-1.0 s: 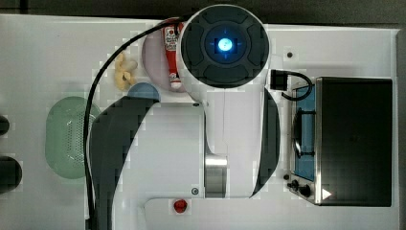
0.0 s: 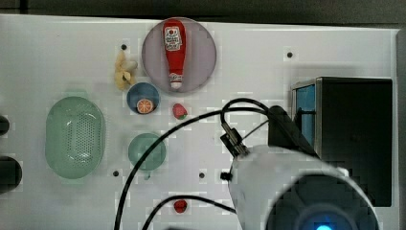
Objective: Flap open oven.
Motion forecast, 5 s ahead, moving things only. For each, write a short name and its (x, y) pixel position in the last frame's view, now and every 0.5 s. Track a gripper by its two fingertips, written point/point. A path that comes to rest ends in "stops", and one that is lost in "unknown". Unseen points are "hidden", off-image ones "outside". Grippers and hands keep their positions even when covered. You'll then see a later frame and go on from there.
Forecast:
blue oven door with black handle: (304, 132) (304, 132) (304, 132) (304, 132) (304, 132) (304, 132) (304, 132) (294, 132) (285, 131) (276, 131) (269, 130)
gripper: (253, 173)/(238, 151) (255, 165)/(245, 154) (297, 149)/(285, 143) (333, 146)/(322, 143) (320, 140)/(309, 138) (316, 139)/(305, 137) (316, 138)/(305, 138) (296, 135)/(285, 135) (269, 130)/(260, 131) (249, 134)/(241, 134) (246, 134)/(238, 134)

